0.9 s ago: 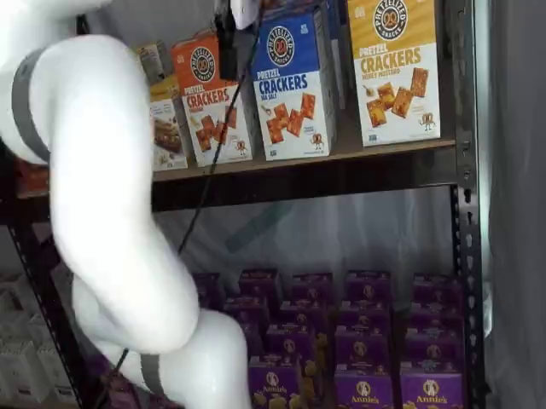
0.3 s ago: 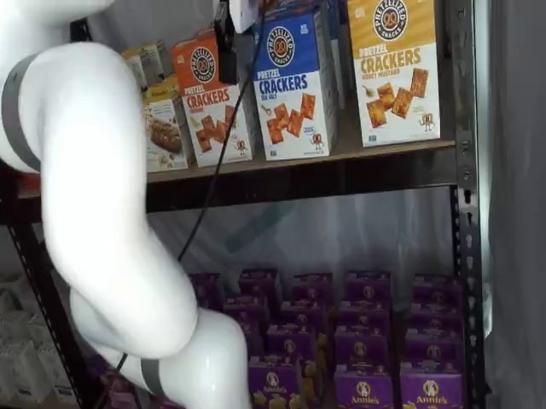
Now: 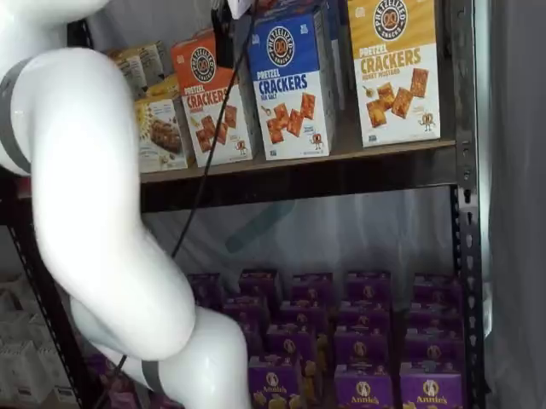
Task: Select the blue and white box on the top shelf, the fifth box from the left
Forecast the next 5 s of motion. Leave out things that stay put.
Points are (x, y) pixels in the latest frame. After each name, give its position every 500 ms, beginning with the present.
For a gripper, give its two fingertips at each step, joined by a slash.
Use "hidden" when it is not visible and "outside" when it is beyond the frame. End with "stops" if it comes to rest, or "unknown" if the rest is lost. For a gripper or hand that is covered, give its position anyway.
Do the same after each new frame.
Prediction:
blue and white pretzel crackers box: (292, 85) (292, 85) (292, 85) (292, 85) (291, 85) (290, 86) (290, 87) (289, 87) (287, 86) (280, 86) (264, 102)
robot gripper: (224, 67)/(235, 64) (229, 52)/(238, 50) (244, 43)/(253, 42) (259, 44)/(267, 44) (264, 50)/(271, 51) (264, 55)/(272, 56) (263, 57)/(271, 58) (263, 56)/(271, 57) (262, 54)/(270, 55) (255, 51)/(263, 53) (238, 64)/(246, 65)

